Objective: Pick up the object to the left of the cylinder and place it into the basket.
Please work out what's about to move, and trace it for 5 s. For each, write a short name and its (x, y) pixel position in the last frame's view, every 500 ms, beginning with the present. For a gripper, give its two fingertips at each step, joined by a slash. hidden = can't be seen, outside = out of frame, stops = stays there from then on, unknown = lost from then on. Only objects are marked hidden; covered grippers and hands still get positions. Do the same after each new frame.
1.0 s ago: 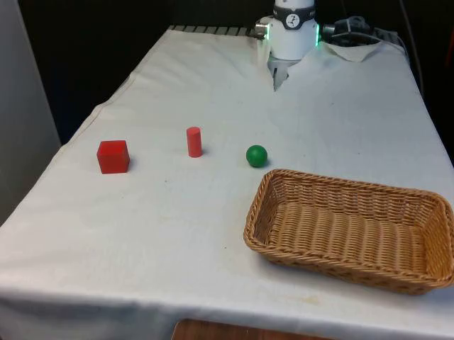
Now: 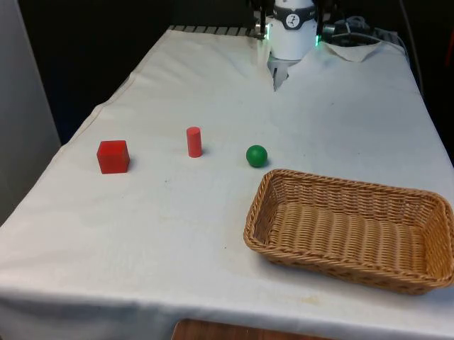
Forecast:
black two-finger gripper: (262, 31)/(319, 34) (270, 54)/(323, 57) (271, 75)/(322, 79) (260, 95)/(309, 99) (243, 113)/(292, 120) (241, 128)/(289, 135) (238, 139)/(285, 147) (234, 147)/(280, 154) (237, 154)/(278, 161) (241, 158)/(273, 163) (244, 156)/(270, 160)

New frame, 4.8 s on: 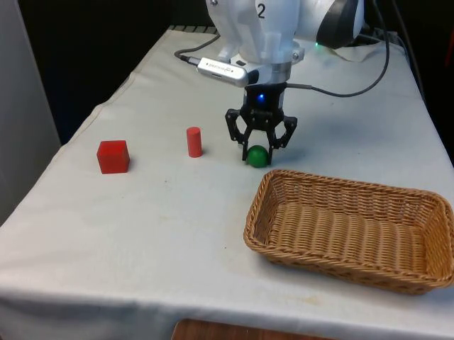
green ball: (258, 156) (259, 147) (262, 144) (266, 147) (273, 156) (291, 168) (309, 198) (314, 208) (319, 217) (318, 220) (317, 223)
black two-finger gripper: (244, 159)/(269, 164) (245, 152)/(271, 155) (247, 149)/(275, 151) (251, 153)/(280, 155) (258, 162)/(289, 164) (275, 175)/(307, 176) (292, 205)/(325, 206) (296, 213)/(335, 214) (298, 219)/(346, 219) (292, 212)/(352, 213) (291, 198)/(350, 199)

